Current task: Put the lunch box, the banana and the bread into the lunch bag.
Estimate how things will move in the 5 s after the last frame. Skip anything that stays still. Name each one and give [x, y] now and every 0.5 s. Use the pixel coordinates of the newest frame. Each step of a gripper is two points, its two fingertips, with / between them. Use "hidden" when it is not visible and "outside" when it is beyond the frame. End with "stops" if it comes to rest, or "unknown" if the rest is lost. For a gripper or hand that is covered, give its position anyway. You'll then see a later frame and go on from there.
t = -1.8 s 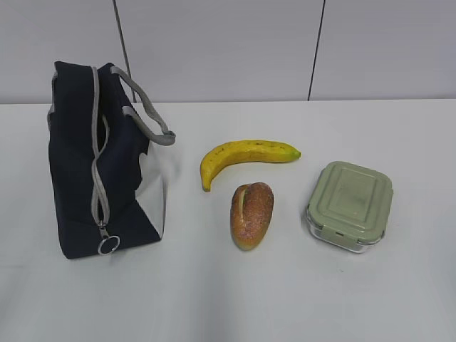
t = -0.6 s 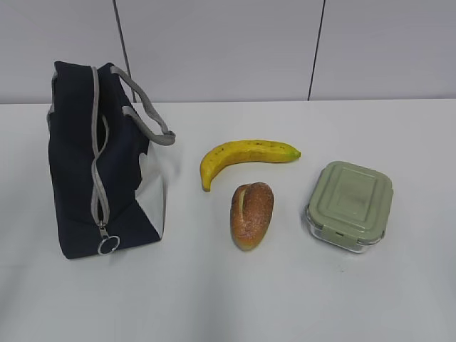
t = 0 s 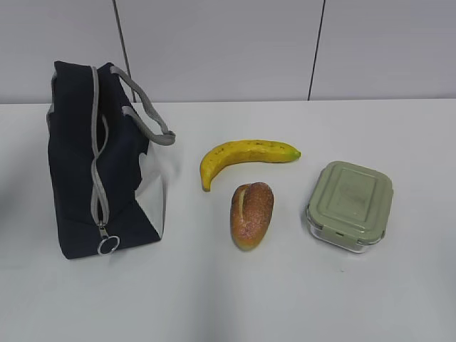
navy lunch bag: [105, 162] [105, 162] [105, 162] [104, 162] [106, 163] [113, 163] [120, 164] [124, 164] stops
robot's left gripper: outside outside/[33, 53] [41, 96]/[70, 76] [54, 100]/[73, 87] [62, 94]/[65, 92] [67, 97]/[67, 97] [95, 94]/[95, 94] stops

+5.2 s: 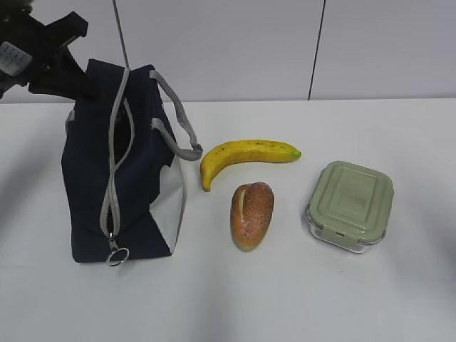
green-lidded lunch box: [349, 207] [349, 207] [349, 207] [349, 207] [349, 207] [349, 207] [349, 207] [349, 207] [341, 205] [340, 206] [337, 206]
robot's right gripper: outside [407, 202]/[452, 220] [362, 200]/[399, 219] [389, 202]/[422, 221] [375, 216]/[401, 236] [367, 210]/[392, 231] [363, 203]/[386, 223] [358, 207]/[379, 228] [355, 208]/[367, 223] [354, 206]/[365, 221] [353, 207]/[363, 221]

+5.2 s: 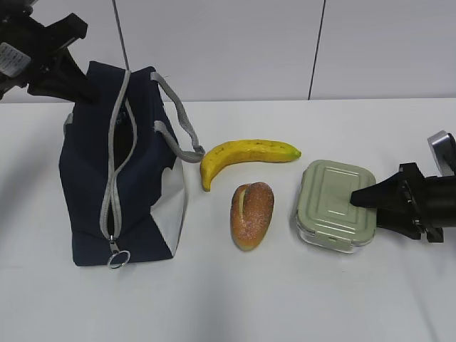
navy lunch bag: [123, 167] [123, 167] [123, 167] [128, 164] [132, 161] [135, 161] stops
green-lidded lunch box: [336, 206] [330, 186] [321, 142] [262, 96] [203, 51] [184, 86] [177, 119] [167, 123] [157, 145] [152, 161] [150, 168]
robot's left gripper: [97, 97]/[97, 97] [97, 97]/[97, 97] [97, 97]/[97, 97] [102, 93]/[102, 93] [107, 87]/[107, 87] stops
robot's right gripper: [350, 206]/[360, 220] [348, 198]/[357, 213] [336, 142]/[345, 157] [273, 54]/[285, 75] [220, 30]/[236, 54] [195, 87]/[213, 105] [195, 107]/[216, 118] [177, 107]/[200, 114] [148, 131]/[174, 136] [135, 148]/[161, 151] [126, 154]/[152, 157]

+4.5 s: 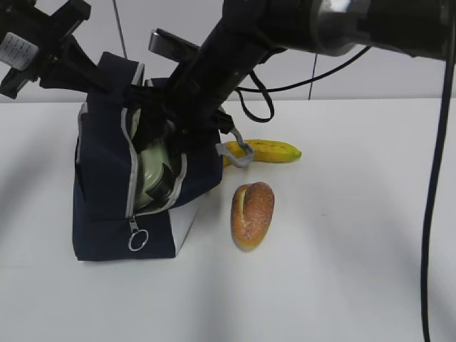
green-lidded lunch box: [152, 160] [150, 167] [148, 174] [146, 181] [145, 182] stops
robot's left gripper: [109, 87]/[110, 87] [109, 88]/[109, 88] [106, 91]/[106, 91] [106, 93]/[106, 93] [105, 94]/[105, 94] stops
robot's right gripper: [136, 147]/[162, 150] [126, 153]/[152, 157] [123, 167]/[152, 171] [140, 112]/[171, 111] [172, 40]/[205, 38] [266, 74]/[296, 66] [299, 109]/[322, 94] [292, 115]/[300, 91] [257, 135]/[266, 108] [253, 133]/[261, 110] [261, 135]/[266, 114]

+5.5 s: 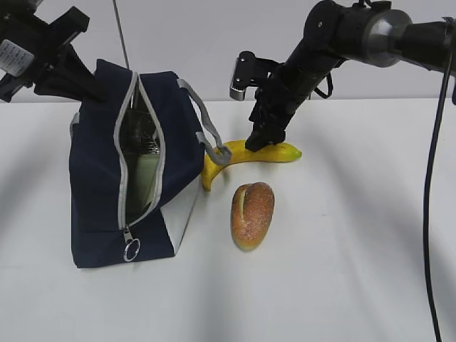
yellow banana: [247, 155] [247, 155] [247, 155] [246, 156] [256, 130] [279, 77] [301, 23] [279, 13] [229, 38] [197, 76] [192, 114]
robot's right gripper: [252, 148]/[253, 123] [245, 154]/[246, 129] [241, 159]/[244, 135] [240, 166]/[242, 147] [243, 157]/[244, 145] [307, 113]/[312, 102] [295, 24]/[306, 21] [278, 20]/[293, 30] [223, 47]/[242, 54] [202, 86]/[224, 90] [198, 122]/[220, 127]

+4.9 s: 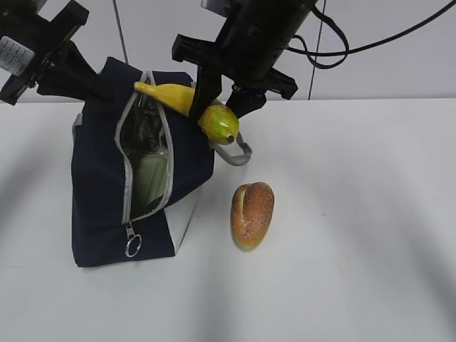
yellow banana: [192, 108] [189, 131] [166, 127] [155, 138] [144, 150] [138, 156] [136, 156] stops
robot's right gripper: [195, 116]/[217, 121] [195, 140]/[218, 143] [167, 135]/[191, 141] [140, 132]/[162, 139] [119, 135]/[158, 139] [158, 112]/[198, 104] [190, 79]/[232, 69] [278, 178]/[320, 158] [272, 191]/[313, 193] [250, 194]/[284, 205] [238, 206]/[264, 218]

